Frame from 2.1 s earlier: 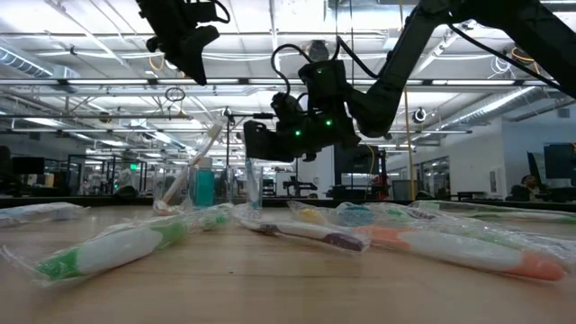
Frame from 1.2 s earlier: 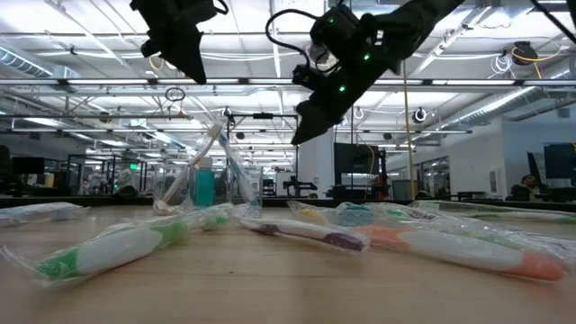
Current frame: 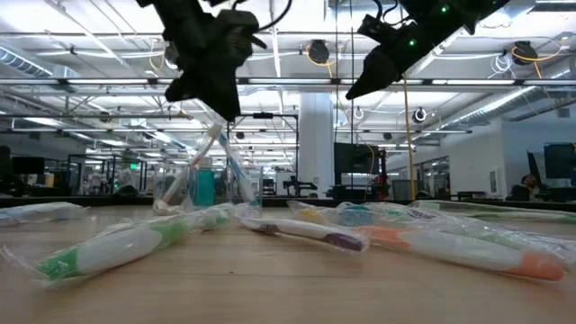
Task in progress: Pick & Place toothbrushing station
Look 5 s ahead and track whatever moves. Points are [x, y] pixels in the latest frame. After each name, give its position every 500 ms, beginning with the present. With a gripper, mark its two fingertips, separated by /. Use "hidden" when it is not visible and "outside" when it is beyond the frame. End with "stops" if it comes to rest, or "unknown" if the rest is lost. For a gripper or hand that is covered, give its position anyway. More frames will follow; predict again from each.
wrapped light green toothbrush: [196, 214] [196, 214] [196, 214] [202, 203] [230, 147] [191, 167] [230, 210] [230, 210] [230, 210] [230, 210] [213, 123]
wrapped orange toothbrush: [182, 210] [180, 209] [178, 209] [174, 209] [162, 209] [152, 210] [146, 210] stops
robot's left gripper: [233, 120]/[238, 115] [222, 189]/[235, 184] [221, 203]/[233, 201] [229, 204]/[229, 204] [240, 113]/[240, 113] [219, 74]/[219, 74] [221, 92]/[222, 92] [257, 152]/[258, 152] [244, 208]/[244, 213] [243, 214]/[243, 214] [247, 108]/[247, 108]
robot's right gripper: [349, 97]/[353, 96] [347, 97]/[349, 96] [347, 97]/[349, 96] [347, 98]/[350, 97] [351, 102]/[354, 102] [358, 110]/[361, 110] [372, 126]/[374, 126] stops

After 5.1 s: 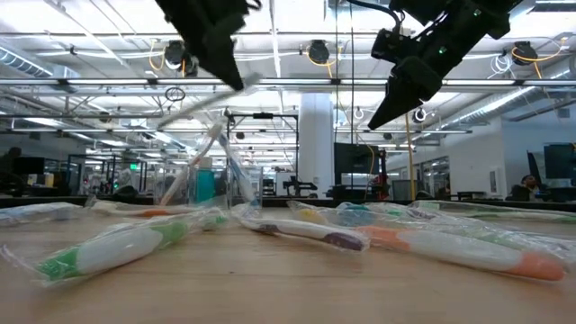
wrapped light green toothbrush: [209, 101] [204, 110] [200, 123] [185, 136] [180, 154] [184, 160] [188, 162] stops
robot's left gripper: [241, 86]/[241, 86] [221, 84]/[221, 84] [209, 93]/[209, 93] [200, 101]/[200, 101] [195, 117]/[196, 117] [189, 135]/[196, 135] [207, 75]/[213, 73] [219, 62]/[224, 58] [221, 59]/[225, 56] [221, 61]/[226, 57] [218, 72]/[222, 70]
robot's right gripper: [371, 125]/[372, 125] [370, 123]/[370, 124] [369, 123]/[370, 123] [369, 123]/[370, 123] [369, 123]/[369, 123] [368, 123]/[369, 123] [361, 116]/[363, 117] [341, 91]/[344, 95] [366, 129]/[356, 129] [346, 186]/[334, 183] [357, 200]/[345, 198]

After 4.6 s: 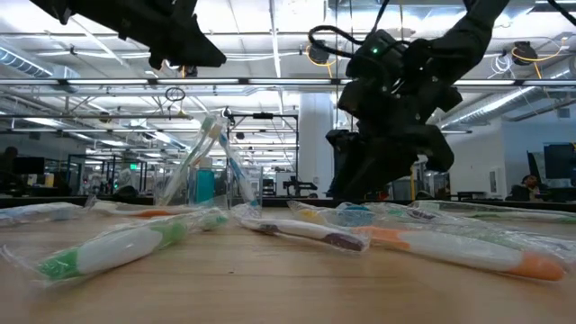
small blue mouthwash bottle: [356, 214] [356, 214] [348, 215] [347, 215] [340, 215] [339, 215] [338, 215] [322, 196] [303, 149] stops
robot's left gripper: [222, 62]/[226, 58] [218, 74]/[222, 71] [215, 80]/[219, 77] [216, 80]/[220, 76] [216, 80]/[220, 76] [216, 79]/[220, 75] [216, 79]/[220, 75] [219, 77]/[223, 72] [264, 44]/[264, 34] [302, 99]/[311, 75] [312, 140]/[324, 118]
robot's right gripper: [346, 192]/[335, 190] [361, 201]/[348, 200] [381, 190]/[369, 186] [367, 194]/[352, 189] [366, 208]/[350, 202] [362, 208]/[348, 203] [366, 211]/[354, 208] [354, 192]/[347, 188] [326, 141]/[320, 129] [322, 135]/[317, 122] [325, 139]/[319, 127]

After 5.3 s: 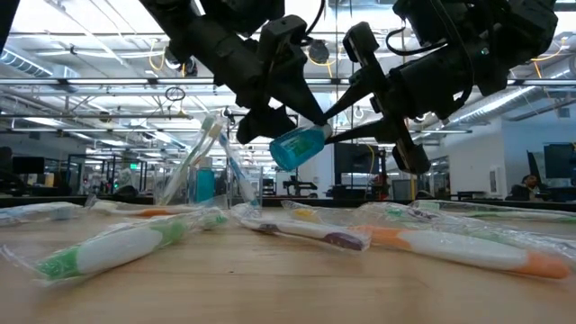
small blue mouthwash bottle: [300, 147] [296, 145] [288, 134] [278, 117] [247, 102] [224, 119] [223, 152] [225, 167] [222, 175] [213, 182] [213, 182]
robot's left gripper: [311, 141]/[323, 119] [314, 136]/[320, 125] [314, 136]/[319, 126] [301, 132]/[306, 123] [248, 71]/[254, 70] [231, 109]/[238, 108] [225, 139]/[233, 138] [227, 155]/[235, 155] [228, 154]/[238, 155] [227, 154]/[241, 155] [231, 109]/[245, 107]
robot's right gripper: [324, 137]/[318, 125] [323, 136]/[316, 121] [324, 139]/[316, 123] [326, 141]/[317, 118] [327, 144]/[321, 123] [329, 153]/[323, 135] stops

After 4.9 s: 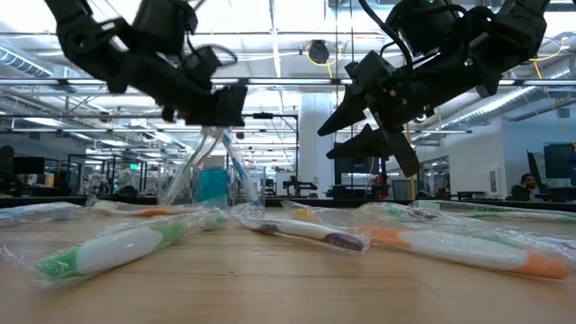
wrapped green and white toothbrush: [497, 212] [497, 212] [497, 212] [497, 212] [497, 212] [484, 205] [419, 165] [354, 126] [288, 71] [262, 115] [253, 154]
robot's left gripper: [230, 122]/[244, 121] [238, 81]/[250, 77] [237, 87]/[249, 83] [236, 93]/[248, 88] [236, 91]/[248, 87] [237, 91]/[248, 87] [237, 91]/[249, 87] [237, 85]/[249, 82] [224, 58]/[234, 52] [223, 60]/[234, 55] [222, 68]/[232, 63]
robot's right gripper: [329, 153]/[322, 134] [318, 129]/[309, 116] [347, 118]/[348, 112] [461, 167]/[465, 166] [449, 192]/[451, 192] [455, 218]/[451, 216] [428, 205]/[427, 205] [333, 111]/[333, 111] [294, 27]/[294, 27] [248, 83]/[248, 83] [255, 131]/[255, 131]

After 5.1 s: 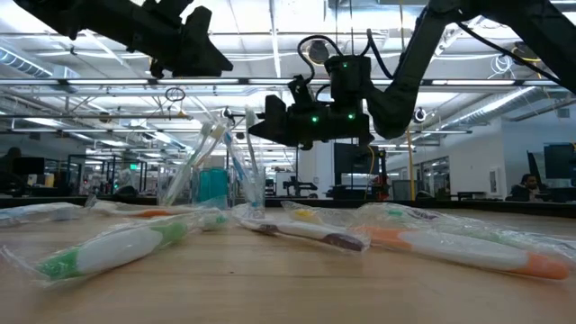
wrapped blue and white toothbrush: [32, 213] [32, 213] [32, 213] [32, 213] [31, 214] [25, 212] [23, 212] [24, 206] [82, 160] [184, 91] [180, 129]
robot's left gripper: [221, 71]/[232, 65] [224, 82]/[234, 71] [228, 77]/[236, 64] [157, 128]/[174, 112] [25, 190]/[60, 194] [16, 199]/[48, 210] [26, 194]/[56, 206] [18, 211]/[29, 215] [142, 137]/[143, 137] [192, 57]/[193, 57] [190, 110]/[190, 110]
robot's right gripper: [255, 131]/[256, 131] [260, 123]/[266, 124] [292, 80]/[297, 80] [316, 73]/[321, 74] [316, 73]/[320, 72] [315, 70]/[318, 69] [315, 70]/[318, 69] [315, 70]/[318, 69] [315, 70]/[319, 69] [325, 91]/[329, 91] [342, 111]/[345, 112]

